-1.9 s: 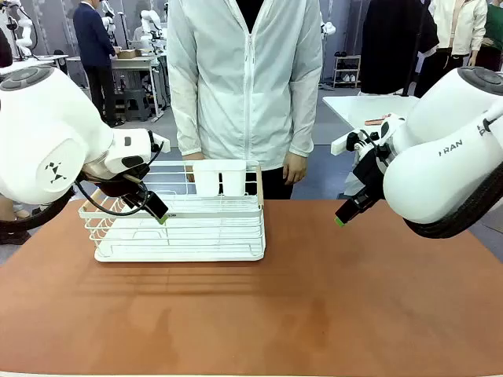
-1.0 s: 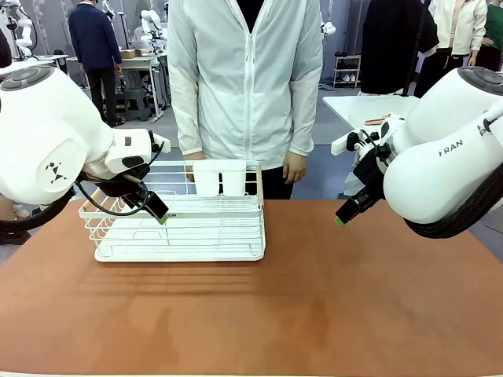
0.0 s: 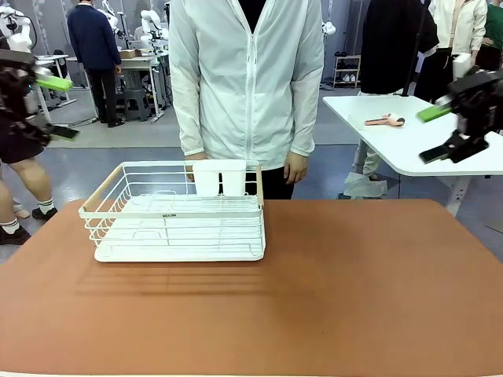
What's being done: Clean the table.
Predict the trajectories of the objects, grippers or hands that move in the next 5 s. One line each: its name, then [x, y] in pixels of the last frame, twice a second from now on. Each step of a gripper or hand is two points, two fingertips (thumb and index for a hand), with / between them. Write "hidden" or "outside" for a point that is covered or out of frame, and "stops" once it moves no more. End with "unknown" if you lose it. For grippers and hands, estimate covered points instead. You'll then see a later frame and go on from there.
pink lint roller: [387, 121] [387, 121] [387, 121] [387, 121] [387, 121] [392, 117] [391, 107] [305, 105] [277, 124] [372, 141] [378, 154]
hand on the left: [202, 174]/[196, 182] [209, 173]/[203, 182] [215, 172]/[209, 181] [237, 175]/[232, 183] [278, 181]/[272, 188] [277, 177]/[271, 184] [275, 161]/[271, 168] [269, 123]/[268, 130] [270, 123]/[269, 131] [202, 181]/[196, 190] [209, 174]/[203, 183]
hand on the right: [285, 177]/[288, 184] [291, 176]/[293, 183] [296, 175]/[297, 182] [321, 157]/[324, 162] [375, 116]/[382, 116] [384, 119]/[391, 117] [382, 101]/[383, 109] [302, 98]/[303, 110] [280, 119]/[275, 131] [380, 132]/[395, 136] [389, 147]/[400, 152]
robot's left gripper: [76, 96]/[84, 138] outside outside outside stops
robot's right gripper: [422, 159]/[420, 121] [497, 161]/[501, 116] outside outside stops

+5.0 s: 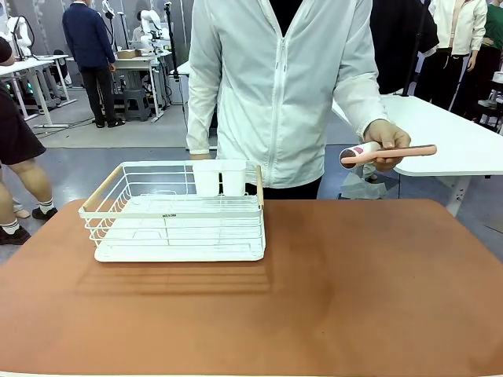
pink lint roller: [378, 154] [376, 148] [369, 145] [374, 144] [377, 143] [377, 144] [376, 146] [376, 147] [377, 148] [378, 150] [379, 152]
hand on the left: [209, 174]/[203, 183] [198, 183]/[193, 192] [189, 185]/[184, 194] [189, 185]/[184, 194] [192, 185]/[187, 194] stops
hand on the right: [389, 147]/[400, 152] [387, 141]/[398, 146] [379, 137]/[389, 142] [384, 136]/[395, 140] [387, 136]/[400, 139] [388, 136]/[400, 140] [386, 139]/[399, 142] [387, 140]/[398, 143] [388, 140]/[398, 149] [390, 140]/[397, 156] [393, 139]/[396, 164]
robot's right gripper: outside outside outside [492, 150]/[477, 100] [457, 154]/[445, 106] [420, 157]/[407, 112] [410, 166]/[400, 123] [405, 163]/[399, 131] [400, 157]/[397, 141] stops

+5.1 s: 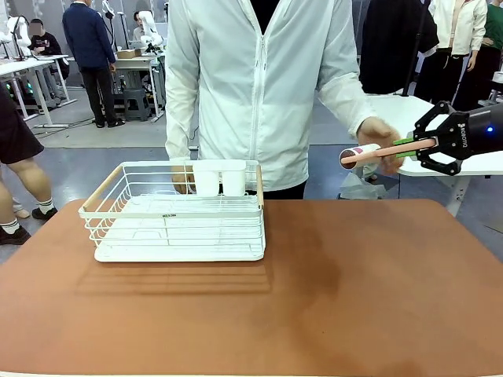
pink lint roller: [380, 152] [380, 152] [380, 152] [380, 152] [380, 152] [380, 152] [380, 152] [380, 152] [377, 153] [354, 157] [326, 162]
white wire dish rack: [178, 213] [178, 213] [178, 213] [178, 213] [184, 172] [194, 129] [221, 125] [243, 129] [237, 124] [243, 123] [247, 125]
hand on the left: [194, 185]/[189, 194] [192, 185]/[186, 194] [171, 186]/[166, 194] [130, 186]/[121, 202] [132, 150]/[118, 171] [151, 113]/[134, 135] [169, 106]/[153, 128] [181, 104]/[174, 130] [181, 103]/[174, 127] [188, 101]/[182, 125] [193, 103]/[187, 127]
hand on the right: [393, 139]/[396, 165] [310, 183]/[312, 189] [298, 184]/[298, 191] [271, 189]/[275, 210] [271, 157]/[281, 185] [285, 122]/[296, 150] [303, 113]/[307, 143] [300, 106]/[304, 129] [291, 103]/[293, 125] [298, 102]/[299, 125] [303, 104]/[303, 128]
robot's right gripper: [398, 154]/[396, 145] [398, 154]/[396, 145] [398, 154]/[396, 145] [398, 154]/[396, 145] [398, 154]/[396, 145] [398, 154]/[396, 145] [398, 154]/[396, 145] [398, 154]/[396, 145] [397, 155]/[396, 145] [377, 152]/[372, 144] [331, 154]/[326, 148]

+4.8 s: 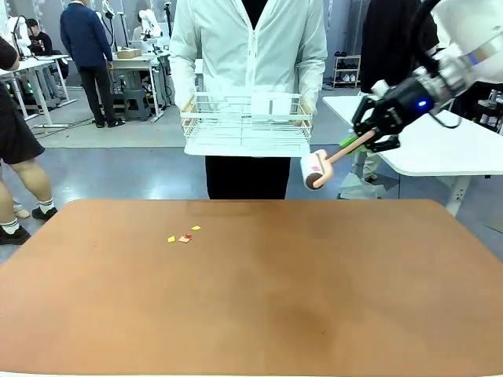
pink lint roller: [329, 162] [322, 162] [314, 162] [282, 185] [256, 204] [245, 214] [238, 220] [232, 225] [210, 227] [184, 228] [171, 219]
peach paper scrap: [184, 240] [184, 240] [184, 240] [184, 240] [184, 240] [184, 240] [184, 240] [184, 240] hidden hidden [161, 222]
red paper scrap: [188, 236] [188, 236] [188, 236] [188, 236] [188, 236] [188, 236] [188, 236] [188, 236] hidden hidden [161, 218]
hand on the right: [303, 104]/[303, 127] [303, 104]/[303, 128] [303, 105]/[303, 129] [303, 106]/[303, 129] [305, 106]/[307, 130] stops
robot's right gripper: [344, 154]/[339, 147] [330, 152]/[325, 146] [330, 154]/[325, 147] [297, 178]/[293, 173] [270, 196]/[265, 191] [261, 205]/[257, 200] [256, 213]/[251, 209] [250, 218]/[245, 213] [231, 220]/[226, 215] [199, 222]/[194, 217] [182, 221]/[177, 216]

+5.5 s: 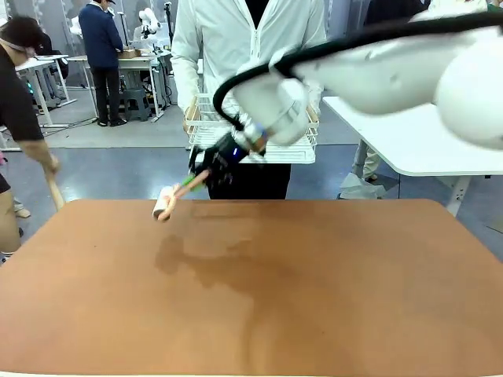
pink lint roller: [174, 197] [225, 178] [333, 156] [410, 174] [427, 185] stops
white wire dish rack: [251, 129] [250, 129] [246, 130] [245, 132] [244, 132] [241, 133] [230, 143] [237, 177] [245, 205] [248, 216] [248, 216]
peach paper scrap: [167, 201] [218, 185] [328, 165] [403, 183] [419, 193] stops
red paper scrap: [167, 197] [216, 182] [326, 163] [400, 180] [416, 190] stops
hand on the left: [196, 106]/[189, 131] [194, 106]/[187, 131] [190, 107]/[183, 132] [187, 109]/[180, 134] [185, 110]/[179, 135] [180, 112]/[174, 136] [171, 119]/[164, 142] [169, 146]/[163, 170] [165, 174]/[157, 190] [174, 178]/[167, 189] [203, 184]/[199, 194]
hand on the right: [306, 109]/[310, 131] [303, 110]/[307, 131] [299, 110]/[303, 132] [298, 110]/[302, 133] [297, 110]/[302, 134] [293, 112]/[298, 135] [285, 119]/[288, 139] [303, 147]/[310, 173] [321, 174]/[331, 196] [327, 180]/[332, 190] [332, 184]/[334, 191]
robot's right gripper: [190, 196]/[185, 190] [237, 160]/[230, 155] [349, 135]/[340, 135] [427, 154]/[417, 154] [444, 167]/[433, 166] stops

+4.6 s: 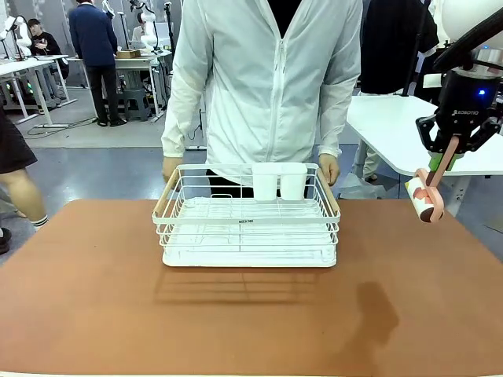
pink lint roller: [429, 187] [429, 187] [429, 187] [429, 188] [425, 191] [400, 193] [395, 199] [393, 210] [391, 222] [390, 227] [390, 227]
yellow paper scrap: [406, 185] [406, 185] [406, 185] [408, 186] [424, 201] [398, 204] [392, 208] [391, 218] [390, 228] [390, 232] [390, 232]
peach paper scrap: [421, 196] [421, 196] [421, 196] [421, 197] [418, 202] [388, 200] [383, 204] [382, 215] [381, 225] [380, 229] [380, 229]
red paper scrap: [418, 192] [418, 192] [418, 192] [418, 193] [421, 200] [392, 199] [387, 203] [386, 214] [385, 224] [384, 229] [384, 229]
hand on the left: [178, 176]/[171, 185] [210, 186]/[206, 196] [190, 176]/[184, 185] [188, 168]/[184, 177] [199, 163]/[195, 173] [214, 164]/[210, 174] [210, 165]/[205, 174] stops
hand on the right: [326, 178]/[329, 185] [333, 185]/[335, 192] [308, 179]/[310, 187] [278, 166]/[280, 174] [284, 162]/[286, 170] [292, 163]/[294, 171] [296, 163]/[298, 172] [295, 163]/[297, 172] [294, 163]/[296, 173] stops
robot's right gripper: [445, 168]/[435, 168] [445, 168]/[435, 168] [445, 168]/[435, 168] [445, 170]/[434, 169] [443, 174]/[433, 170] [408, 179]/[406, 173] [403, 194]/[402, 187] [403, 213]/[402, 206] [401, 220]/[399, 213] [401, 224]/[399, 209] [409, 237]/[402, 213]

